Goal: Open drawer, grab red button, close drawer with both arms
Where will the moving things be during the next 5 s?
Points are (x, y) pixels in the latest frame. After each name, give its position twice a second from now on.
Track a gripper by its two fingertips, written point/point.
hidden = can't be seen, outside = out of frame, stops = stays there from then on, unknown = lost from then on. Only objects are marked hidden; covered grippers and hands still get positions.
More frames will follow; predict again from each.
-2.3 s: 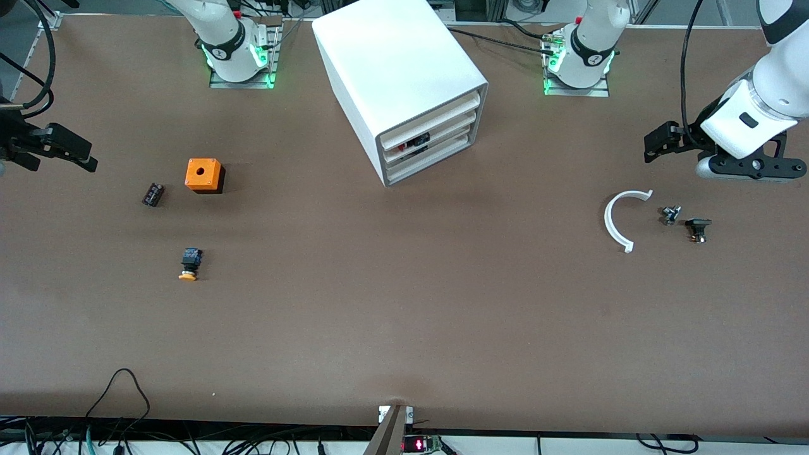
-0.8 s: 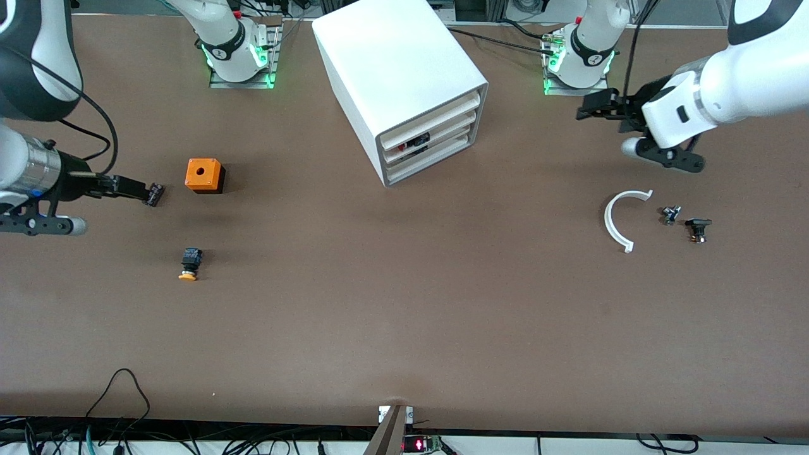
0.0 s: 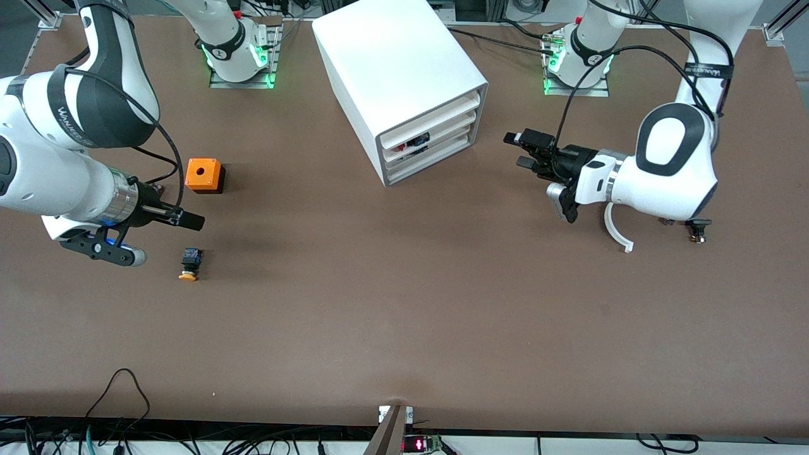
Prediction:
white drawer: (415, 106) (415, 106) (415, 106) (415, 106) (415, 106) (415, 106) (425, 123) (440, 150) (446, 162) stops
red push button: (415, 142) (415, 142) (415, 142) (415, 142) (415, 142) (415, 142) (425, 158) (440, 186) (446, 198) stops
robot's left gripper: (505, 137)/(517, 158) (465, 125)/(475, 152) (461, 134)/(466, 152) (454, 132)/(457, 146) (441, 124)/(443, 136) (438, 124)/(439, 131) (449, 143)/(450, 146) (468, 172)/(468, 175) (478, 182)/(480, 198) (517, 169)/(524, 195) (578, 170)/(605, 196)
robot's right gripper: (158, 211)/(198, 223) (190, 213)/(228, 231) (238, 217)/(270, 242) (268, 215)/(296, 243) (287, 216)/(312, 246) (310, 219)/(334, 251) (319, 226)/(342, 258) (352, 220)/(375, 251) (404, 185)/(431, 212) (421, 184)/(445, 211) (432, 185)/(455, 212)

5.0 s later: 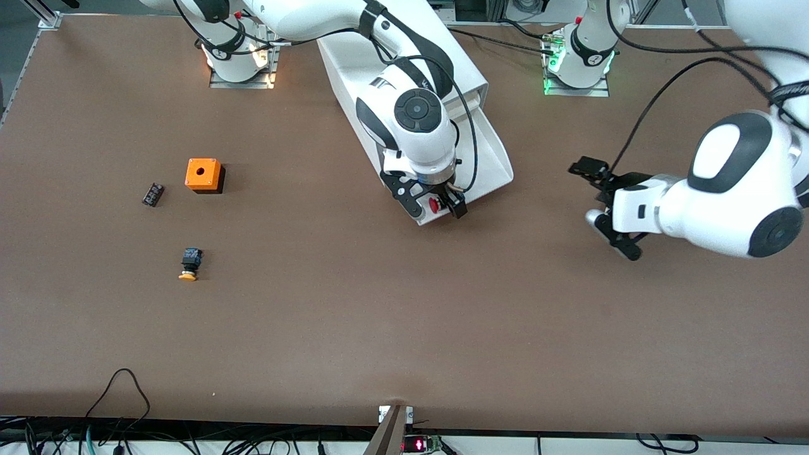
white drawer: (446, 162) (446, 162) (446, 162) (446, 162) (446, 162) (446, 162) (446, 162) (446, 162) (446, 161) (440, 152) (430, 134)
red push button: (446, 198) (446, 198) (446, 198) (451, 188) (431, 186) (353, 220) (269, 258) (228, 265) stops
robot's left gripper: (570, 168)/(595, 194) (622, 198)/(661, 224) (646, 211)/(692, 236) (643, 210)/(690, 235) (643, 210)/(689, 235) (642, 210)/(689, 234) (596, 236)/(643, 246) (520, 252)/(560, 245) (469, 236)/(501, 223) (437, 209)/(469, 196) (418, 176)/(451, 166)
robot's right gripper: (431, 185)/(454, 212) (437, 184)/(459, 210) (444, 192)/(455, 204) (446, 179)/(458, 190) (411, 190)/(427, 198) (320, 226)/(339, 230) (261, 250)/(279, 250) (217, 260)/(234, 259) (212, 256)/(227, 256) (215, 259)/(229, 259) (213, 261)/(233, 261)

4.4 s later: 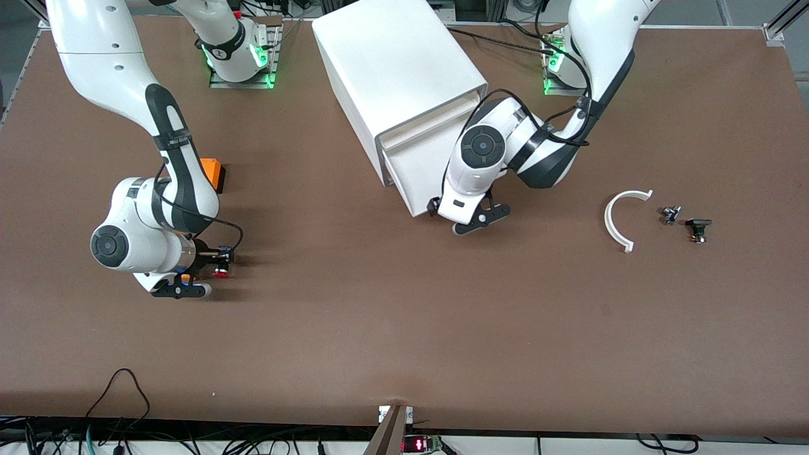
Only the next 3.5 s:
white drawer: (441, 154) (431, 136) (421, 117) (415, 106) stops
robot's left gripper: (438, 211)/(470, 197) (420, 179)/(452, 169) (410, 159)/(442, 149) (405, 153)/(438, 145) (410, 156)/(444, 148) (461, 177)/(500, 172) (526, 170)/(570, 173) (633, 160)/(682, 173)
robot's right gripper: (215, 259)/(229, 259) (214, 260)/(232, 261) (198, 260)/(231, 260) (149, 243)/(186, 244) (111, 200)/(155, 203) (79, 160)/(130, 164) (85, 160)/(136, 163) (77, 153)/(128, 156)

